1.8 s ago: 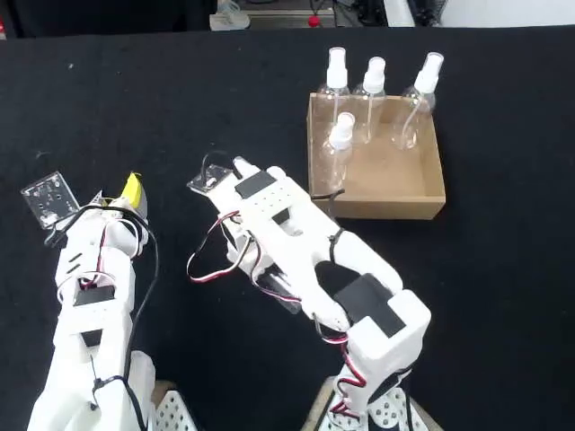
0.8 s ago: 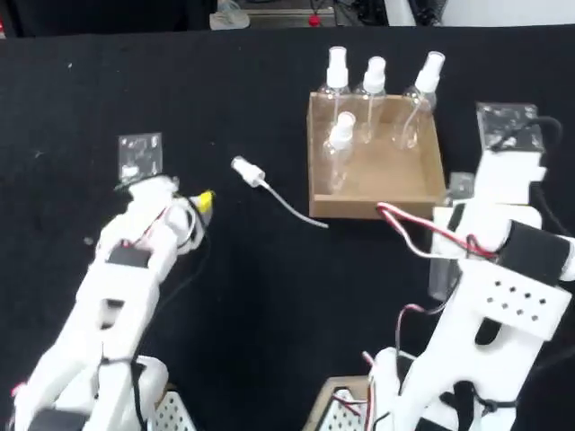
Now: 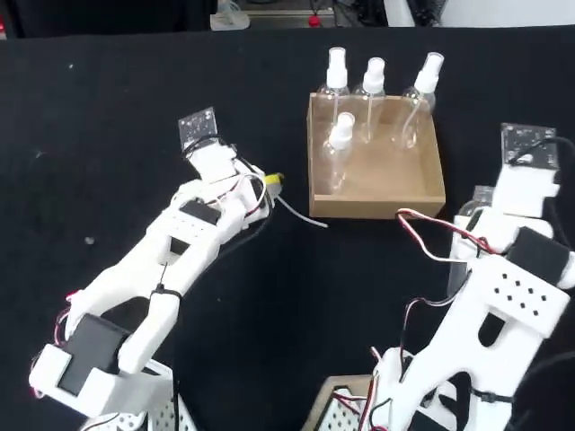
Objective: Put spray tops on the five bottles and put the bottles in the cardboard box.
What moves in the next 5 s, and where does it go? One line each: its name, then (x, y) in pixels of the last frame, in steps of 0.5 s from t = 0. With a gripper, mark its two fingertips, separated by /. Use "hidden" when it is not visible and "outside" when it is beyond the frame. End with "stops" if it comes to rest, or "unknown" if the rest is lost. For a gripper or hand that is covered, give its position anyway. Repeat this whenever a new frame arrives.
clear plastic bottle: (467, 249) (470, 250) (470, 250) (458, 246) (434, 241) (424, 242) stops
white spray top with tube: (261, 182) (265, 187) (219, 208) (166, 233) (128, 241) (128, 221) (128, 212) (128, 203) (126, 189) (135, 225) (153, 274)
left gripper: (243, 186)/(280, 176) (250, 191)/(287, 181) (210, 202)/(237, 200) (163, 222)/(182, 224) (132, 242)/(150, 242) (137, 231)/(155, 235) (133, 212)/(151, 215) (128, 193)/(146, 194) (122, 198)/(138, 198) (135, 238)/(150, 240) (160, 283)/(174, 288)
right gripper: (454, 230)/(493, 239) (456, 231)/(496, 240) (456, 231)/(496, 240) (442, 234)/(483, 240) (413, 242)/(455, 243) (401, 246)/(444, 246) stops

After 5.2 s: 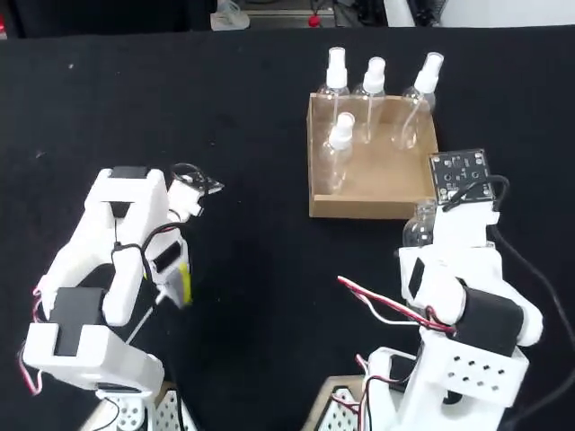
clear plastic bottle: (424, 242) (424, 241) (425, 241) (425, 241) (424, 242) (424, 242) (399, 244) (356, 242) (294, 233) (267, 230) (265, 226)
white spray top with tube: (162, 295) (168, 300) (170, 299) (169, 299) (167, 295) (163, 290) (153, 252) (151, 204) (161, 152) (186, 143) (181, 138)
left gripper: (172, 300)/(186, 306) (184, 299)/(199, 307) (189, 301)/(205, 310) (186, 302)/(201, 310) (179, 297)/(193, 303) (169, 291)/(183, 296) (161, 234)/(178, 235) (156, 175)/(178, 172) (149, 129)/(181, 126) (171, 122)/(204, 119) (160, 119)/(199, 112)
right gripper: (401, 246)/(444, 246) (401, 246)/(444, 246) (402, 245)/(445, 245) (401, 245)/(445, 245) (401, 246)/(444, 246) (401, 247)/(444, 247) (376, 250)/(419, 242) (332, 248)/(375, 232) (271, 237)/(312, 214) (243, 231)/(284, 207) (240, 226)/(281, 202)

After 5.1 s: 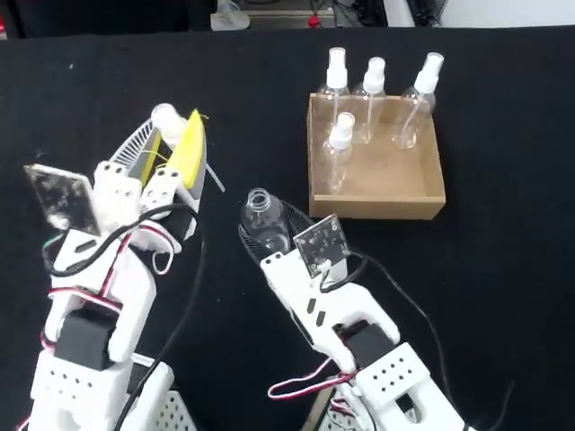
clear plastic bottle: (265, 225) (293, 208) (428, 202) (521, 190) (526, 189) (527, 200) (531, 212) (533, 225) (532, 235) (548, 233) hidden
white spray top with tube: (178, 136) (133, 180) (140, 195) stops
left gripper: (155, 117)/(196, 110) (114, 165)/(141, 154) (122, 182)/(146, 171) stops
right gripper: (239, 224)/(280, 200) (269, 208)/(314, 191) (402, 203)/(448, 199) (493, 178)/(540, 194) (501, 177)/(545, 194) (502, 186)/(544, 205) (505, 196)/(545, 217) (508, 207)/(547, 231) (505, 218)/(554, 251) (511, 223)/(572, 263) (526, 251)/(571, 283)

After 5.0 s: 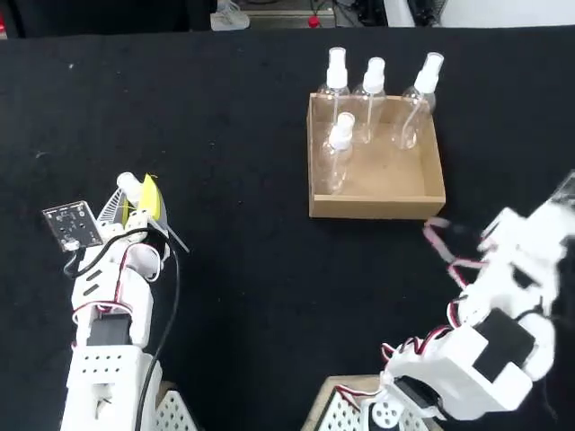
right gripper: (526, 251)/(571, 283) (553, 224)/(573, 256) outside outside outside outside outside outside outside outside (535, 185)/(570, 209)

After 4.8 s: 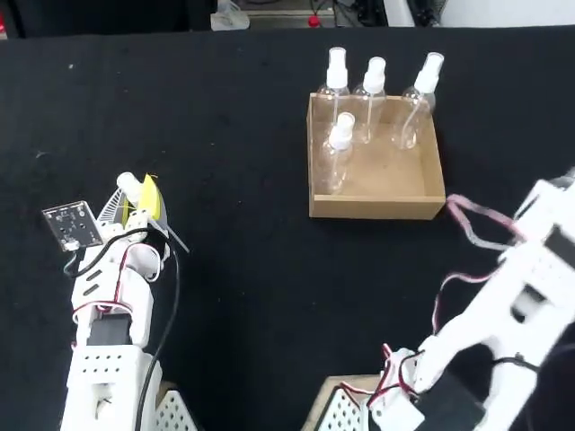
clear plastic bottle: (562, 202) (542, 190) (539, 188) (540, 185) (542, 193) (542, 205) (543, 214) (534, 224) (517, 234) hidden hidden
right gripper: (544, 193)/(573, 216) (521, 173)/(562, 198) (520, 169)/(565, 195) (522, 163)/(570, 194) (522, 173)/(572, 205) (522, 186)/(572, 215) (527, 192)/(571, 220) (515, 205)/(558, 231) (497, 223)/(544, 237) (485, 241)/(528, 258) (475, 265)/(514, 282)

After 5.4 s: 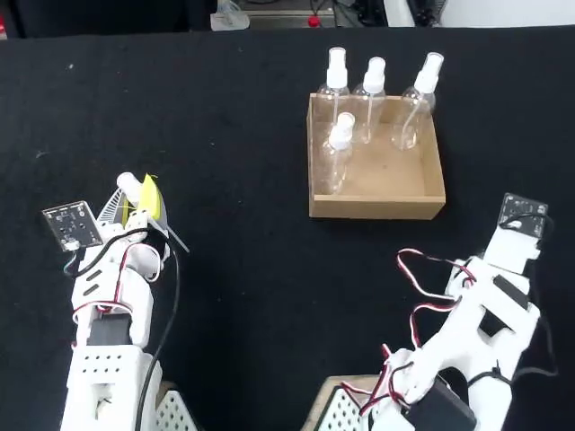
clear plastic bottle: hidden hidden hidden (487, 321) (512, 304) hidden hidden (542, 283) hidden hidden hidden
right gripper: (467, 287)/(505, 304) (465, 300)/(503, 315) (464, 310)/(502, 325) (472, 306)/(508, 323) (492, 292)/(528, 313) (490, 297)/(525, 320) (495, 293)/(530, 317) (514, 278)/(548, 302) (530, 253)/(564, 278) (518, 240)/(555, 265) (501, 230)/(541, 255)

